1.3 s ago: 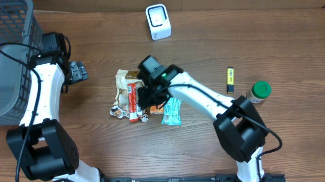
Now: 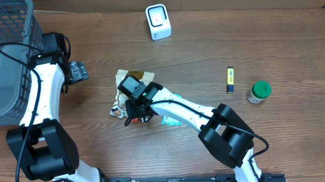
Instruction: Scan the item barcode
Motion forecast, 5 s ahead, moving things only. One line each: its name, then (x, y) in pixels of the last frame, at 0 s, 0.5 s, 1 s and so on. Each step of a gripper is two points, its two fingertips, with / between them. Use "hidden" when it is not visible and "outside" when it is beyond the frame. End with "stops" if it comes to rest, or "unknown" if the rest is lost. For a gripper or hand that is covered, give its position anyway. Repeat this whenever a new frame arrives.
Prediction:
red stick packet: (133, 103) (133, 100) (134, 97) (137, 93) (150, 64) (163, 22) hidden hidden (171, 9) (174, 12) (172, 14)
robot's right gripper: (132, 114)/(139, 112) (131, 115)/(137, 114) (135, 115)/(135, 115) (143, 107)/(143, 107) (162, 94)/(162, 94) (173, 41)/(173, 41) (179, 5)/(179, 5) (180, 3)/(180, 3) (183, 17)/(183, 17) (185, 18)/(185, 17) (182, 19)/(182, 18)

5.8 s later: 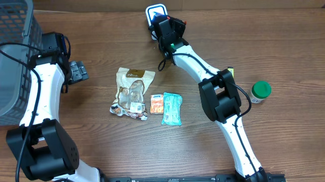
red stick packet: (170, 18) (175, 11) (210, 54) (218, 74) (224, 78) (228, 79) stops
teal wipes packet: (172, 109) (172, 109) (172, 109) (172, 109) (172, 109) (172, 109) (172, 109) (172, 109) (172, 109) (173, 109) (185, 99)
robot's right gripper: (182, 22)/(182, 22) (194, 25)/(194, 25) (215, 69)/(215, 69) (219, 86)/(220, 86) (227, 89)/(228, 89) (228, 89)/(232, 89) (225, 86)/(237, 87) (199, 83)/(209, 83) (172, 96)/(182, 95) (176, 100)/(186, 99) (194, 91)/(204, 92)

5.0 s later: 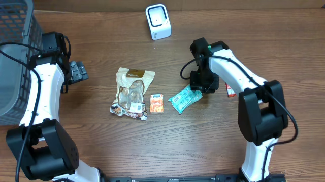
teal wipes packet: (185, 99) (185, 99) (185, 99) (185, 99) (185, 99) (184, 99) (183, 99) (183, 95) (184, 88) (187, 62) (190, 0)
robot's right gripper: (194, 91)/(204, 92) (190, 89)/(200, 90) (190, 90)/(200, 90) (189, 87)/(200, 87) (191, 88)/(204, 87) (190, 94)/(203, 93) (192, 93)/(194, 93) (190, 88)/(191, 88) (191, 88)/(191, 88) (198, 56)/(199, 55) outside

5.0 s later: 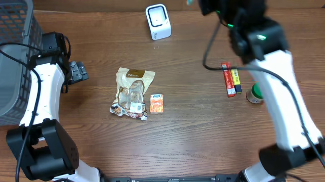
teal wipes packet: (190, 0) hidden hidden hidden (165, 4) (160, 7) (160, 6) (160, 10) (160, 14) (173, 31) (195, 57)
robot's right gripper: outside outside outside (170, 1)/(170, 0) (170, 5)/(171, 4) (156, 17)/(156, 16) (164, 5)/(164, 5) (167, 8)/(168, 8) (159, 17)/(159, 17) (164, 14)/(164, 14) (199, 55)/(200, 54)

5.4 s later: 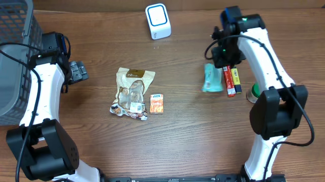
orange tissue pack: (157, 104) (157, 104) (157, 104) (157, 105) (165, 101) (169, 99) (172, 99) (174, 100) stops
robot's right gripper: (216, 67)/(225, 65) (195, 73)/(204, 73) (160, 97)/(169, 97) (160, 103)/(161, 103) (171, 96)/(171, 96) (175, 98)/(175, 98) (175, 95)/(175, 95) (180, 100)/(180, 100) stops

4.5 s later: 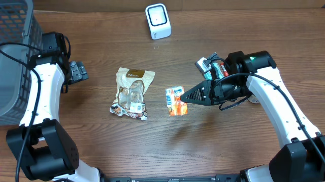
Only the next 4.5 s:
orange tissue pack: (176, 101) (176, 101) (176, 101) (177, 106) (183, 99) (192, 78) (194, 17) (172, 2) hidden (189, 28)
robot's right gripper: (180, 101)/(180, 101) (180, 101)/(180, 101) (180, 101)/(180, 101) (181, 104)/(181, 104) (186, 96)/(186, 96) (196, 77)/(196, 77) (204, 15)/(204, 15) (171, 2)/(171, 1) (164, 16)/(165, 14) (164, 11)/(165, 9)

